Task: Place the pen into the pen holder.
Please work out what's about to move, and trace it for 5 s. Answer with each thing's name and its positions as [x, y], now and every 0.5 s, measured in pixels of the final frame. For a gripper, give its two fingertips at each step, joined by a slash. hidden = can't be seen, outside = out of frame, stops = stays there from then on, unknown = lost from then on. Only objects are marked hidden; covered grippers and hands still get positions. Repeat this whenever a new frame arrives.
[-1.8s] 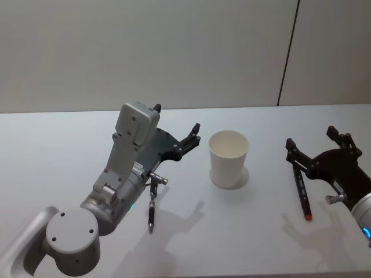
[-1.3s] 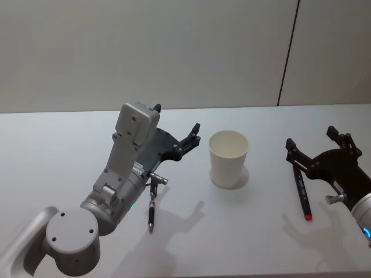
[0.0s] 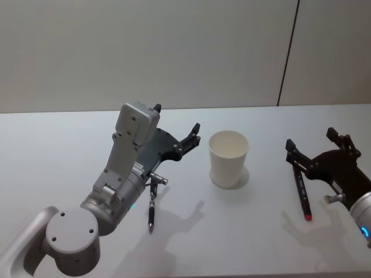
black marker with red ends: [302, 191] [302, 191] [302, 191] [302, 191] [302, 191] [302, 191] [301, 191] [299, 191] [299, 188] [301, 174] [302, 150]
right gripper: [289, 140]/[330, 129] [288, 146]/[330, 136] [288, 153]/[330, 145] [291, 162]/[332, 157] [289, 169]/[328, 167] [284, 174]/[322, 173] [284, 179]/[315, 178] [290, 184]/[307, 182] [294, 182]/[305, 181] [297, 168]/[307, 167] [298, 147]/[309, 145]

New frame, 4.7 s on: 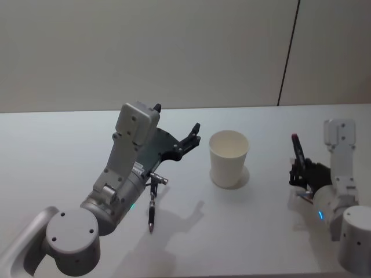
black marker with red ends: [301, 165] [303, 141] [297, 114] [266, 99] [240, 92] [227, 97] [224, 102] [222, 107] [221, 111] [222, 116] [222, 133]
right gripper: [297, 160]/[308, 159] [299, 137]/[310, 136] [292, 111]/[303, 108] [261, 97]/[272, 92] [235, 90]/[245, 85] [222, 95]/[232, 89] [219, 100]/[229, 94] [217, 104]/[226, 99] [216, 108]/[225, 102] [217, 111]/[226, 106] [213, 117]/[228, 107]

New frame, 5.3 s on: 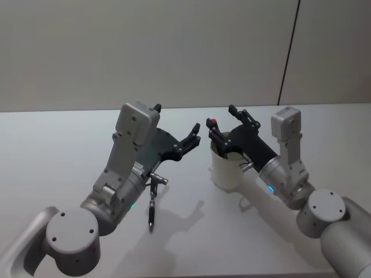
left gripper: [159, 105]/[198, 125] [159, 105]/[198, 124] [159, 105]/[198, 124] [159, 105]/[198, 124] [159, 105]/[198, 124] [159, 106]/[198, 124] [156, 108]/[196, 127] [147, 122]/[187, 137] [139, 143]/[176, 153] [135, 158]/[172, 167] [132, 174]/[168, 182]
right gripper: [209, 120]/[231, 106] [224, 112]/[251, 99] [239, 104]/[270, 92] [254, 96]/[290, 86] [283, 106]/[322, 100] [302, 116]/[341, 113] [308, 120]/[347, 118] [310, 121]/[349, 119] stops

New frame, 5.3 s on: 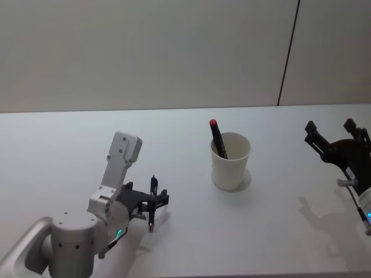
black and silver ballpoint pen: [152, 204] [152, 204] [152, 204] [150, 201] [148, 198] [146, 173] [152, 144] [169, 117] [193, 98] [203, 95] [213, 92]
left gripper: [130, 183]/[165, 191] [133, 188]/[166, 196] [140, 193]/[158, 198] [142, 193]/[154, 196] [143, 192]/[151, 195] [142, 168]/[150, 171] [148, 141]/[156, 144] [164, 114]/[172, 118] [186, 97]/[194, 101] [197, 93]/[204, 99] [207, 89]/[214, 96]

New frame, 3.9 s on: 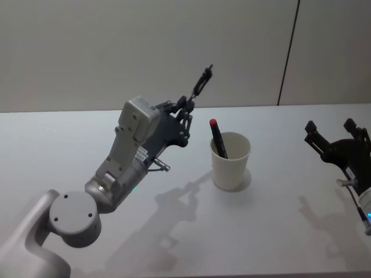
black and silver ballpoint pen: [191, 99] [201, 96] [211, 92] [216, 91] stops
left gripper: [184, 97]/[192, 102] [194, 94]/[202, 99] [205, 90]/[212, 97] [209, 88]/[217, 96] stops
right gripper: [311, 122]/[350, 120] [310, 122]/[349, 120] [310, 122]/[349, 120] [304, 120]/[341, 116] [291, 114]/[325, 108] [277, 103]/[305, 97] [266, 89]/[289, 86] [253, 80]/[274, 79] [241, 78]/[258, 76] [229, 77]/[242, 74] [223, 76]/[232, 71]

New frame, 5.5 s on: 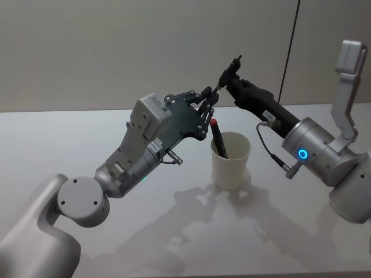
black and silver ballpoint pen: [216, 90] [216, 86] [219, 84] [235, 82] [256, 84] [263, 96] [261, 112] [246, 134] [232, 151] stops
left gripper: [210, 87]/[217, 95] [209, 85]/[221, 97] [202, 79]/[229, 103] [198, 76]/[232, 107] stops
right gripper: [224, 76]/[230, 70] [223, 74]/[229, 68] [225, 72]/[231, 66] [242, 70]/[248, 65] [260, 73]/[267, 68] [266, 87]/[273, 82] [263, 98]/[272, 93] [254, 105]/[269, 99] [247, 108]/[271, 100] [244, 109]/[273, 99] [242, 109]/[275, 97]

